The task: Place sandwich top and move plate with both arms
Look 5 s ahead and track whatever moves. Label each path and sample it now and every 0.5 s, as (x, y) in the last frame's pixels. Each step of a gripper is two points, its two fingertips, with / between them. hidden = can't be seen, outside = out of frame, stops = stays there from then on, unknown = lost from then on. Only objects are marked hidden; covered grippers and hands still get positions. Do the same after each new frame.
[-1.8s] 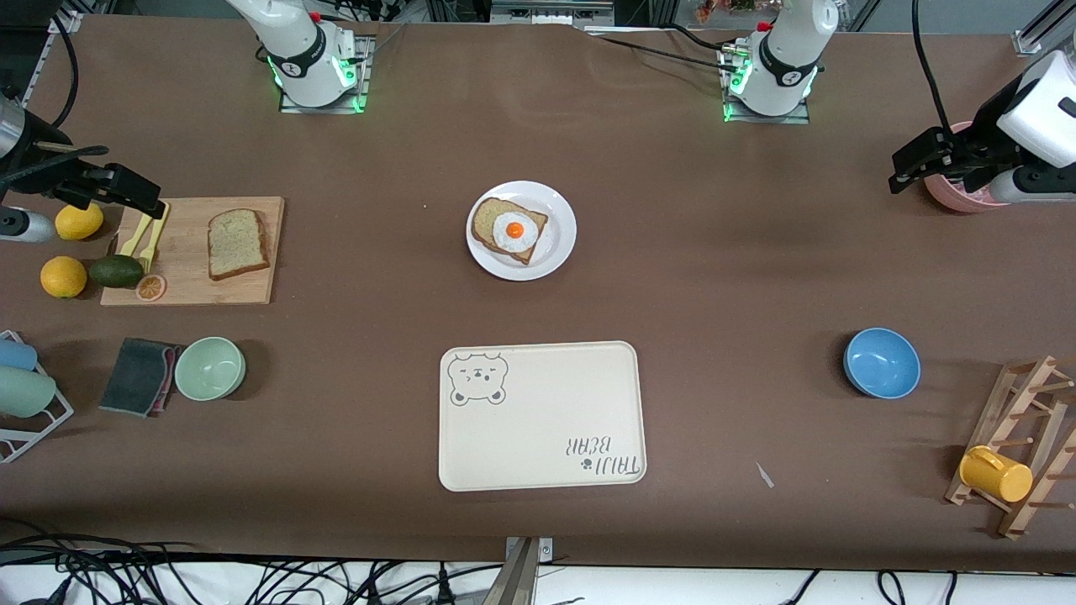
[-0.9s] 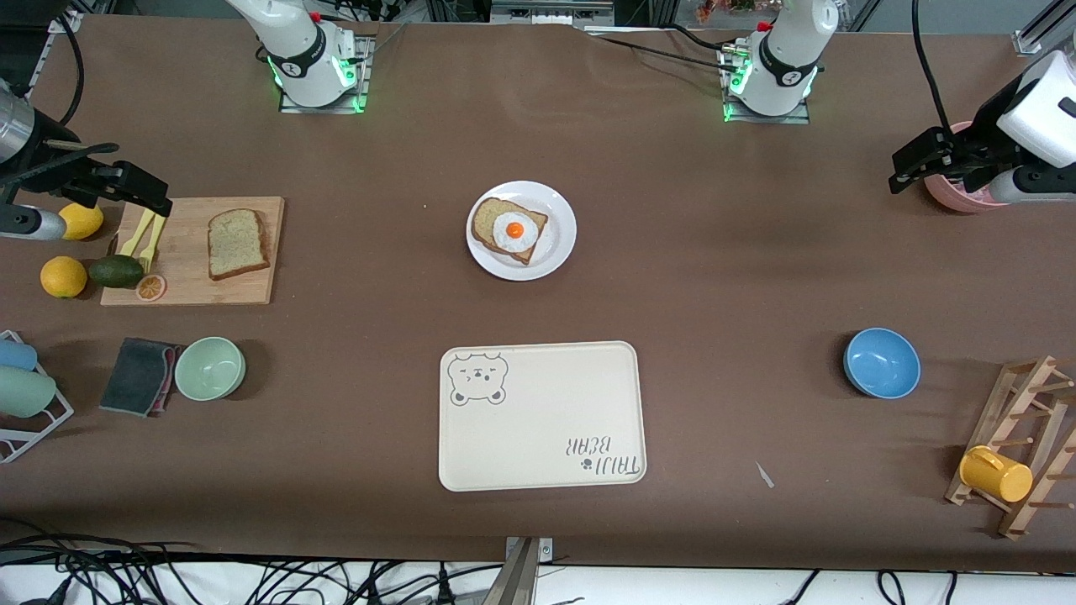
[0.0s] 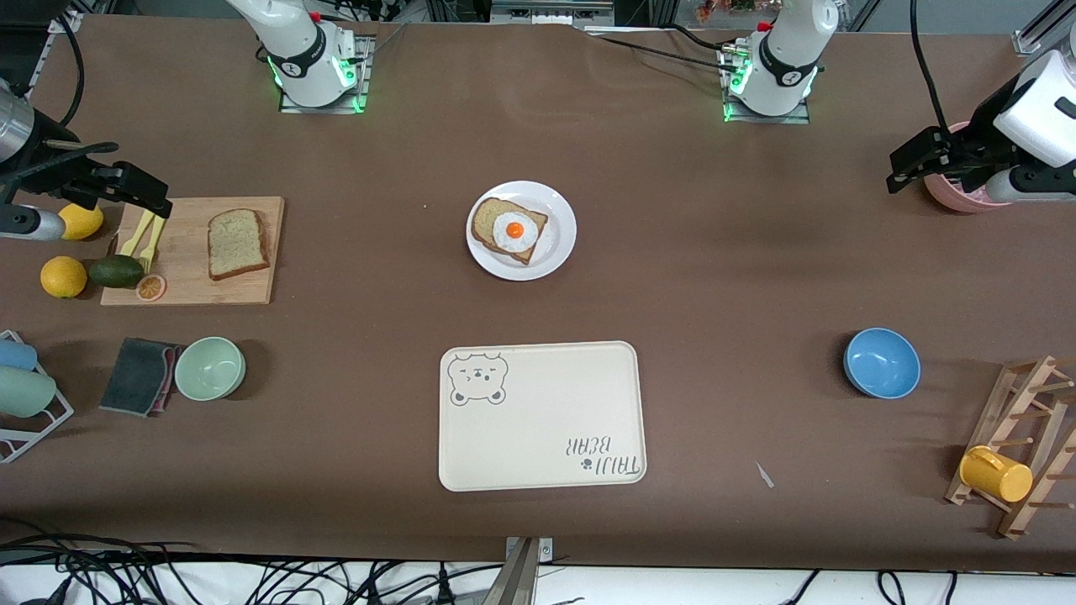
robot's left gripper: (891, 186)/(960, 186) (892, 186)/(961, 186) (892, 186)/(961, 186) (892, 186)/(961, 186) (892, 186)/(961, 186) (882, 184)/(951, 185) (869, 176)/(939, 174) (878, 177)/(945, 172) (876, 178)/(943, 172) (898, 175)/(966, 172) (901, 174)/(969, 171)
robot's right gripper: (97, 204)/(165, 211) (98, 204)/(166, 211) (148, 236)/(209, 242) (211, 248)/(264, 250) (235, 250)/(283, 252) (249, 263)/(280, 264) (249, 265)/(275, 266) (251, 263)/(275, 264) (252, 263)/(271, 263) stops

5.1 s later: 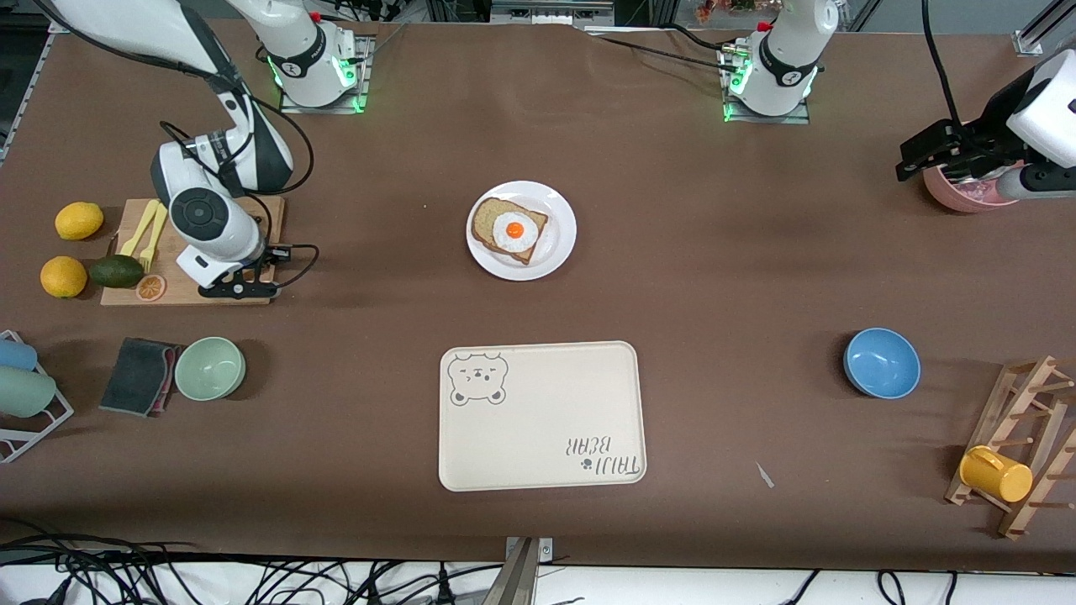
plain bread slice: (237, 244) hidden (392, 213) (461, 220) (525, 227) stops
robot's left gripper: (900, 173)/(969, 171) (896, 164)/(964, 162) (896, 163)/(964, 162) (898, 164)/(965, 162) (896, 167)/(963, 165) (896, 168)/(962, 166) (894, 170)/(960, 168) (885, 178)/(950, 177) (869, 210)/(932, 209) (833, 238)/(892, 240) (786, 260)/(841, 261)
robot's right gripper: (261, 263)/(265, 263) (292, 251)/(296, 251) (414, 215)/(418, 215) (495, 205)/(498, 207) (527, 233)/(530, 234) (533, 230)/(539, 233) (523, 221)/(560, 236) (449, 252)/(497, 274) (335, 276)/(386, 296) (210, 263)/(269, 271) (120, 212)/(181, 217)

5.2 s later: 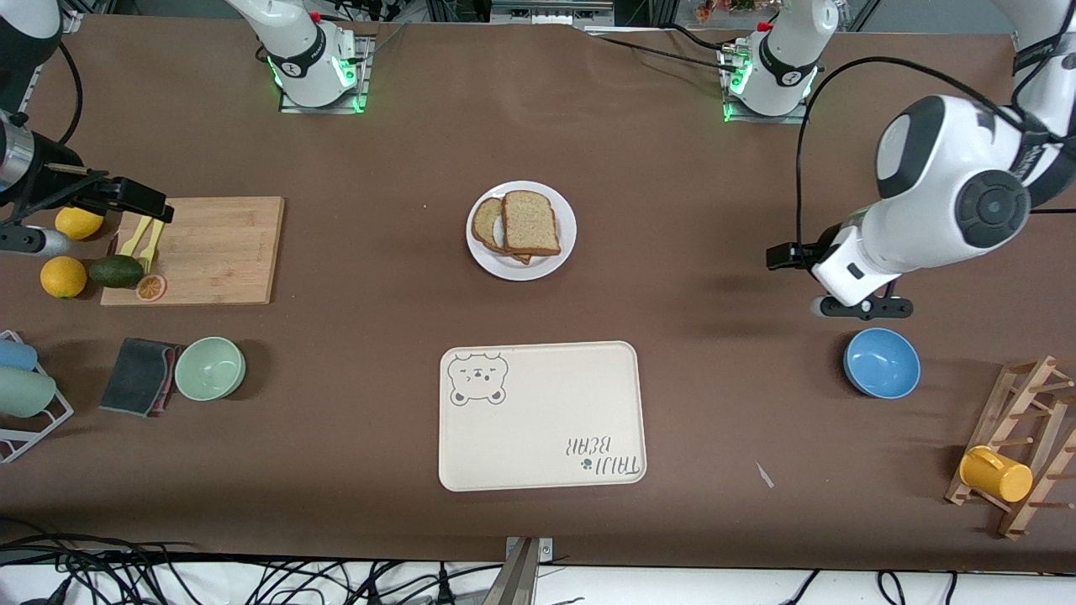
robot's left gripper: (771, 263)/(823, 265) (747, 263)/(796, 265) (701, 263)/(742, 262) (656, 262)/(693, 260) (636, 256)/(665, 261) (621, 246)/(642, 258) (599, 233)/(617, 248) (569, 219)/(585, 234) (562, 218)/(577, 232) (555, 216)/(566, 226) (557, 220)/(562, 225)
robot's right gripper: (108, 209)/(168, 216) (104, 206)/(166, 211) (96, 198)/(160, 203) (88, 202)/(155, 207) (89, 206)/(156, 212) (82, 206)/(152, 212) (75, 203)/(145, 209) (55, 201)/(125, 209) (36, 192)/(107, 202) stops

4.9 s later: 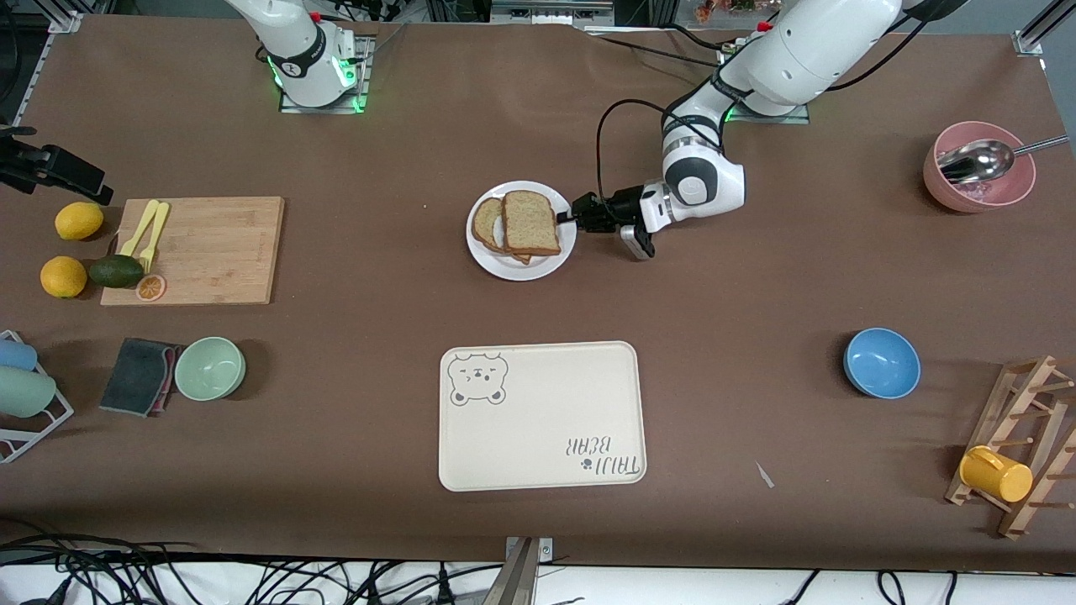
plain bread slice: (531, 223) (531, 224) (532, 225) (533, 226) (533, 237) (534, 261) (536, 287) (545, 334) (545, 376) (544, 394) (543, 402)
white round plate: (521, 230) (521, 230) (522, 232) (522, 233) (523, 244) (523, 270) (526, 297) (535, 344) (535, 385) (535, 401) (535, 409)
bread slice with fried egg: (509, 230) (509, 230) (510, 231) (511, 232) (511, 243) (510, 268) (512, 295) (520, 344) (520, 385) (518, 401) (518, 408)
robot's left gripper: (556, 219)/(563, 225) (559, 222)/(562, 225) (562, 225)/(563, 226) (562, 225)/(563, 226) (564, 238)/(565, 238) (564, 255)/(565, 255) (567, 282)/(568, 283) (577, 324)/(578, 324) (575, 361)/(575, 360) (572, 380)/(572, 380) (571, 381)/(572, 381)
robot's right gripper: (37, 187)/(107, 198) (36, 187)/(106, 198) (33, 182)/(103, 193) (26, 177)/(97, 188) (17, 168)/(89, 179) (22, 170)/(94, 181) (49, 177)/(117, 183) (64, 200)/(132, 206) (65, 205)/(133, 210) stops

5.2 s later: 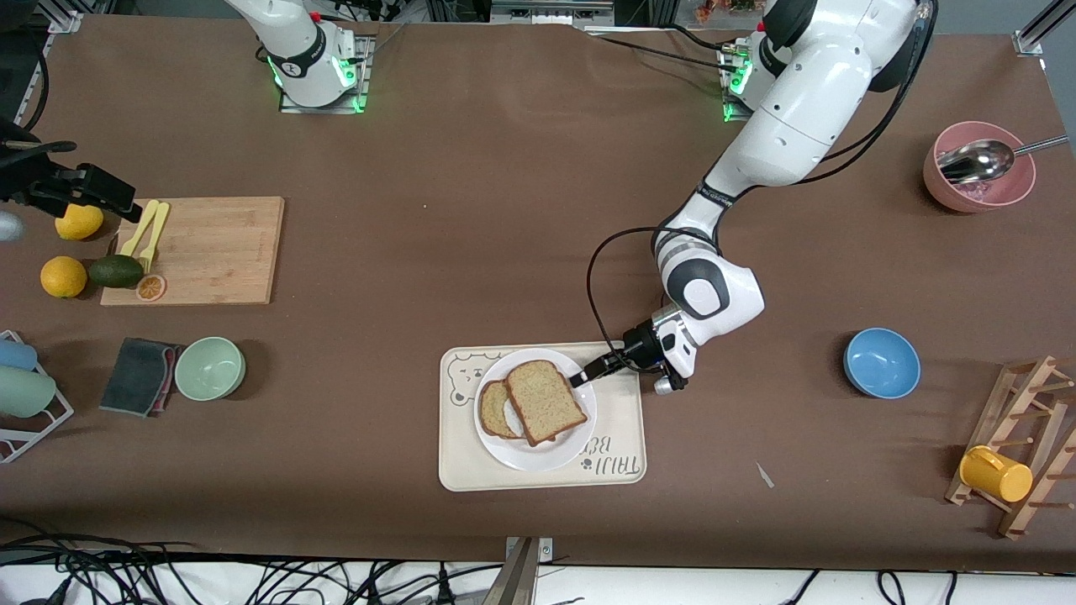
robot's left gripper: (570, 383)/(575, 382) (580, 393)/(587, 391) (589, 396)/(599, 394) (611, 396)/(632, 390) (630, 388)/(656, 385) (654, 382)/(687, 380) (691, 372)/(729, 368) (765, 354)/(809, 349) (860, 340)/(913, 332) (887, 320)/(943, 311) (897, 299)/(956, 290)
robot's right gripper: (67, 211)/(136, 216) (71, 217)/(139, 222) (75, 224)/(142, 228) (77, 232)/(144, 236) (79, 237)/(146, 241) (79, 240)/(146, 244) (78, 242)/(145, 245) (74, 240)/(141, 244) (63, 227)/(132, 231) (72, 235)/(140, 239) (66, 235)/(133, 241)

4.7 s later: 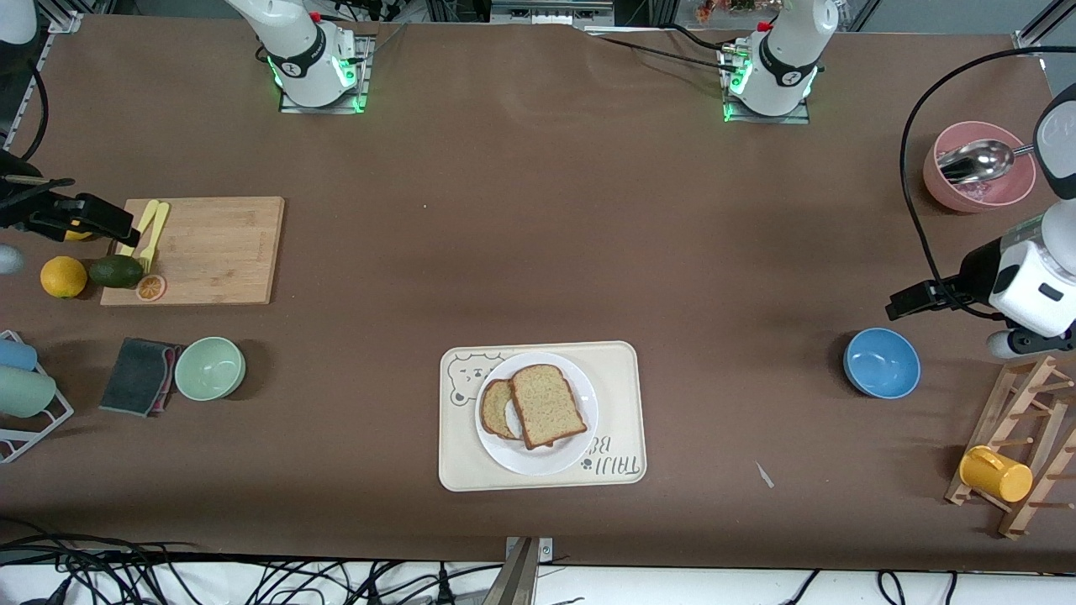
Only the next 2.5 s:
robot's left gripper: (890, 312)/(946, 303) (902, 298)/(961, 288) (908, 289)/(970, 280) (900, 260)/(966, 252) stops

